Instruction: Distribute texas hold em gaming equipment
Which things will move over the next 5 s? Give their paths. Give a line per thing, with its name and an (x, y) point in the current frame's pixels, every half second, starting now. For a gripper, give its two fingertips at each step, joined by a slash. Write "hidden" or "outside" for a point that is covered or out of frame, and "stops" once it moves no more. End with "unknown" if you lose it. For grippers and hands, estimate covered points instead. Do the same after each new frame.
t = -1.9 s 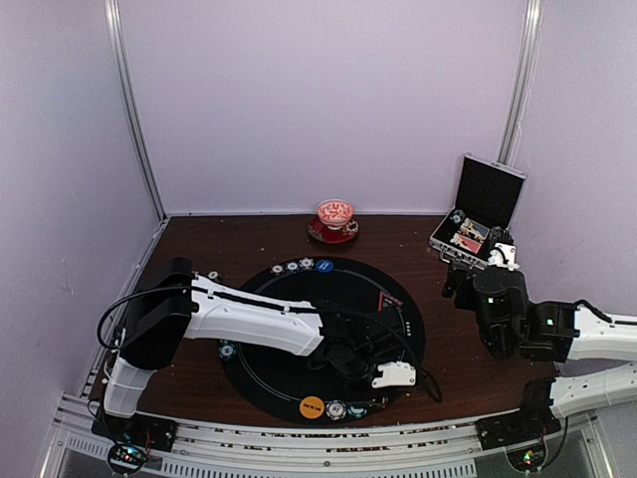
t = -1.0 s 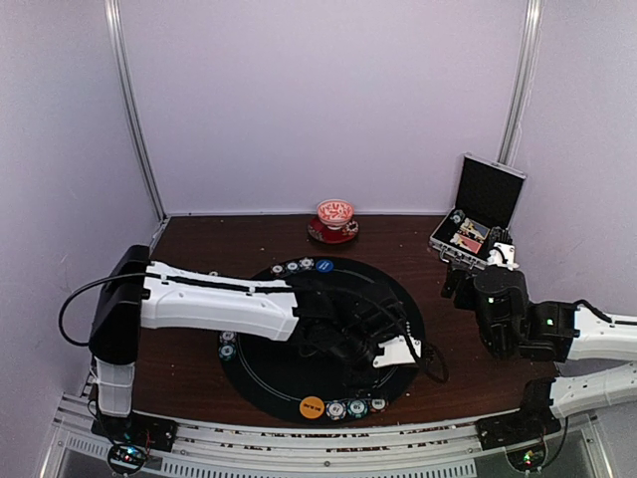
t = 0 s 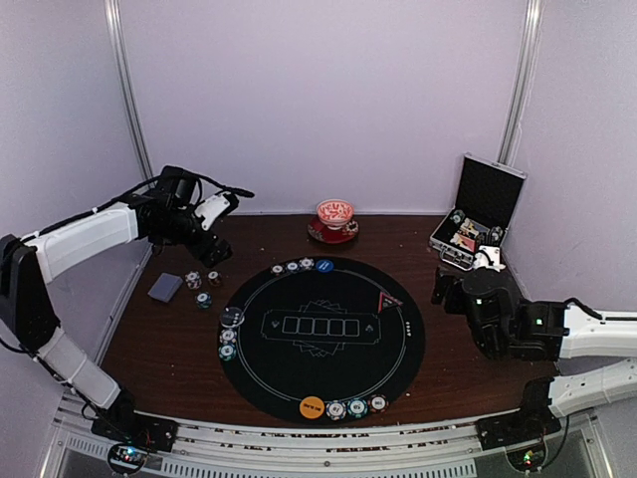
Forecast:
black and red poker chip: (213, 276) (213, 276) hidden hidden hidden (213, 276) (213, 276) (211, 273) (222, 305) (230, 344) (232, 365)
robot's left gripper: (208, 229)/(231, 255) (200, 259)/(221, 278) (208, 268)/(226, 284) (207, 268)/(223, 281) (208, 269)/(222, 280) (210, 272)/(221, 281) (212, 272)/(220, 279) (210, 264)/(219, 271) (226, 299)/(230, 313) (236, 343)/(234, 360) (236, 360)/(233, 376)

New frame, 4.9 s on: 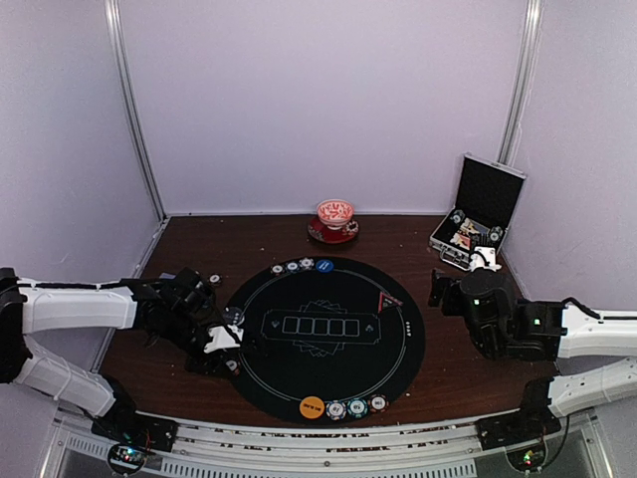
robot's left gripper: (236, 360)/(233, 375) (239, 355)/(237, 370) (238, 356)/(236, 372) (237, 355)/(235, 372) (237, 350)/(235, 376) (231, 308)/(234, 351) (188, 259)/(208, 290) (140, 240)/(167, 255) (124, 262)/(151, 272) (126, 271)/(153, 281) (133, 276)/(159, 287)
robot's right gripper: (434, 272)/(477, 275) (434, 272)/(477, 275) (434, 273)/(476, 275) (433, 274)/(475, 276) (433, 274)/(475, 276) (431, 275)/(474, 276) (399, 286)/(441, 279) (335, 291)/(378, 281) (342, 297)/(384, 290) (348, 296)/(390, 288) (349, 298)/(391, 289)

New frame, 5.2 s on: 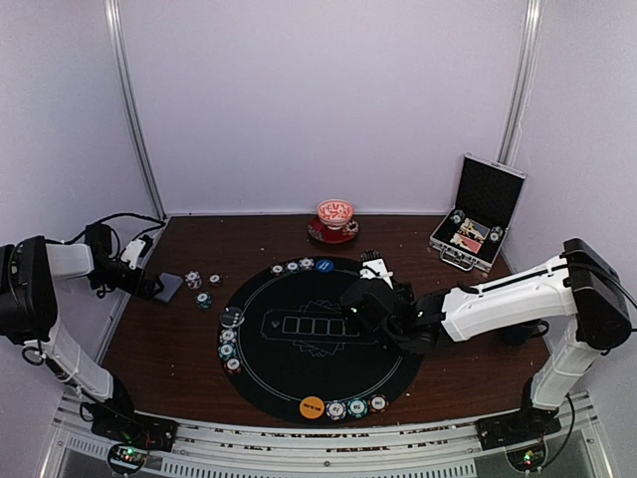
robot's left gripper: (138, 277)/(163, 288) (144, 266)/(165, 280) (151, 278)/(170, 294) (152, 276)/(170, 293) (154, 277)/(171, 294) (154, 277)/(172, 293) (158, 281)/(176, 297) stops

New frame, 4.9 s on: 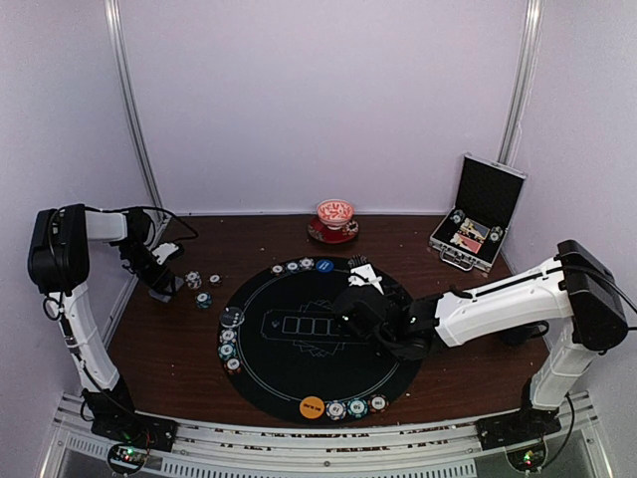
blue-backed card deck: (166, 288) (165, 291) (163, 294) (164, 296) (190, 305) (206, 313) (210, 319) (210, 322) (211, 321) (210, 318) (230, 323)
robot's left gripper: (160, 285)/(174, 295) (159, 286)/(172, 296) (157, 287)/(170, 297) (154, 290)/(165, 301) (184, 298)/(192, 313) (203, 304)/(209, 321) (204, 310)/(210, 326) (203, 313)/(209, 329) (204, 311)/(210, 328) (205, 306)/(213, 330) (202, 291)/(214, 324)
robot's right gripper: (340, 304)/(383, 292) (339, 306)/(381, 292) (307, 300)/(350, 286) (245, 302)/(281, 298) (229, 283)/(256, 292) (220, 292)/(239, 303) (217, 294)/(235, 306) (209, 303)/(227, 312) (204, 313)/(220, 321) (211, 314)/(212, 315) (234, 318)/(236, 320)

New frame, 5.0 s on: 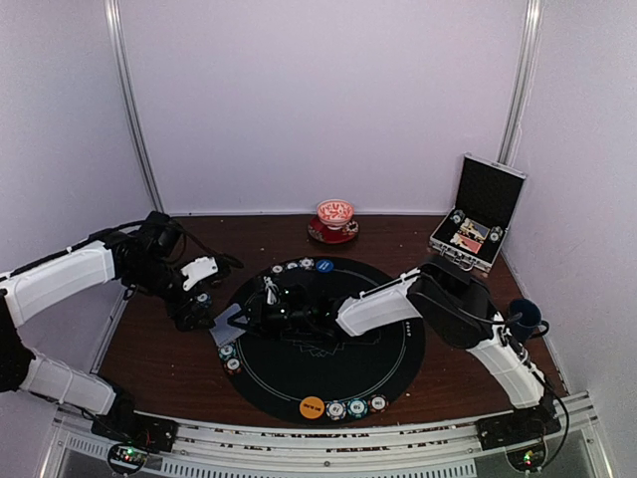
blue-backed card deck: (228, 326) (261, 283) (288, 287) (282, 289) (279, 291) (275, 293) (274, 295) (275, 302) (277, 309) stops
robot's left gripper: (202, 293)/(213, 326) (224, 251)/(236, 286) (252, 255)/(253, 294) (270, 258)/(276, 297) (277, 282)/(282, 319) (276, 283)/(281, 315) (276, 288)/(280, 313) (278, 298)/(281, 322) (277, 304)/(278, 327) stops
robot's right gripper: (231, 320)/(233, 321) (265, 279)/(266, 281) (292, 282)/(294, 284) (286, 284)/(288, 286) (283, 285)/(284, 287) (279, 287)/(280, 289) (278, 291)/(279, 294) (272, 291)/(279, 301) (280, 298)/(288, 308) (278, 303)/(287, 312) (283, 304)/(290, 310)

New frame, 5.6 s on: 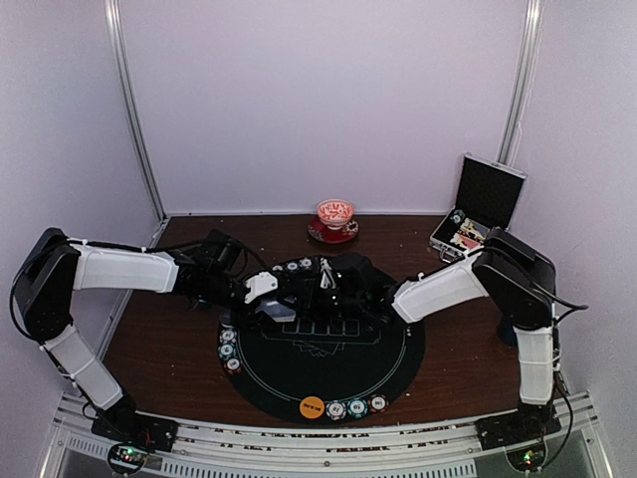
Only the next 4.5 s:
blue-backed playing card: hidden (275, 309) (276, 308) (279, 307) (282, 307) (304, 295) (331, 280) (358, 265) stops
robot's right gripper: (279, 299)/(290, 307) (274, 303)/(282, 308) (282, 306)/(291, 311) (290, 305)/(295, 308) (295, 304)/(295, 304) (309, 300)/(309, 300) (338, 280)/(338, 280) (375, 261)/(375, 261) (377, 262)/(377, 262) (367, 267)/(369, 270)

